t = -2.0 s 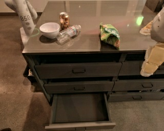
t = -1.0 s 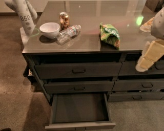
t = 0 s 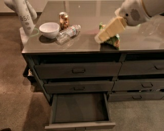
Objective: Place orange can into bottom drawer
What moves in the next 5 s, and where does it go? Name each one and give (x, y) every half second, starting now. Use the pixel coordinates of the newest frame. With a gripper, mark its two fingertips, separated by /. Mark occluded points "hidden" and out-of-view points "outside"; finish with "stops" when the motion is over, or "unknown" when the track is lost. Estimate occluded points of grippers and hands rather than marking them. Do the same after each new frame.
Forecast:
robot gripper with yellow fingers: (97, 40)/(116, 13) (90, 34)/(109, 11) (82, 27)/(103, 9) (72, 22)/(91, 8) (60, 15)/(78, 5) (54, 15)/(71, 5) (53, 18)/(68, 8) (54, 18)/(68, 8) (55, 18)/(69, 8) (57, 19)/(69, 9) (57, 18)/(68, 9)

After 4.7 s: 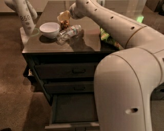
orange can: (65, 21) (65, 21) (65, 21) (65, 21) (65, 21) (70, 18) (76, 14) (83, 14) (87, 21) (84, 38) (82, 54)
clear plastic water bottle: (68, 34) (68, 34) (68, 34) (68, 34) (68, 34) (70, 35) (73, 36) stops
robot gripper with yellow fingers: (58, 19)/(69, 9) (56, 18)/(68, 9) (54, 17)/(67, 9) (55, 17)/(65, 11) (57, 17)/(65, 12) (62, 11)/(70, 7) (68, 6)/(77, 3) (74, 5)/(82, 2) (77, 12)/(86, 7) (75, 29)/(83, 25) (73, 47)/(80, 42)

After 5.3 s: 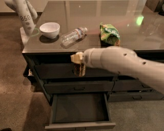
orange can: (80, 64) (76, 80) (74, 86) (73, 88) (73, 90) (74, 95) (76, 102) (74, 105) (71, 110) (69, 112) (68, 111)
robot gripper with yellow fingers: (72, 59)/(78, 53) (68, 74)/(75, 70) (67, 80)/(74, 76) (67, 83)/(73, 79) (67, 86)/(73, 82) (68, 90)/(74, 86) (70, 98)/(76, 94) (70, 101)/(75, 98) (68, 106)/(73, 103) (66, 107)/(71, 105) (65, 106)/(70, 104)

